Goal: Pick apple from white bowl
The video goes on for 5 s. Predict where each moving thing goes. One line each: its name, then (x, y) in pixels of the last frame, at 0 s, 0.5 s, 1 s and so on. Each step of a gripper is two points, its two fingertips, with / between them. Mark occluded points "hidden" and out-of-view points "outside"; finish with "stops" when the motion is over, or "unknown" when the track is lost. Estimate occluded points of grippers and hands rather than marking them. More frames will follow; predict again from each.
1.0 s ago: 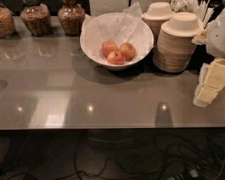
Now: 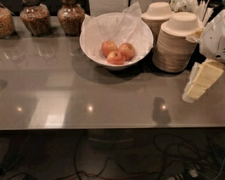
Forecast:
robot gripper with yellow fingers: (187, 100)/(187, 38) (165, 82)/(171, 23) (148, 64)/(153, 8) (138, 54)/(141, 3) (134, 49)/(135, 7) (132, 48)/(132, 16) (130, 47)/(129, 24) (131, 51)/(130, 35) (133, 60)/(130, 36) (130, 60)/(126, 37) (128, 60)/(123, 38)

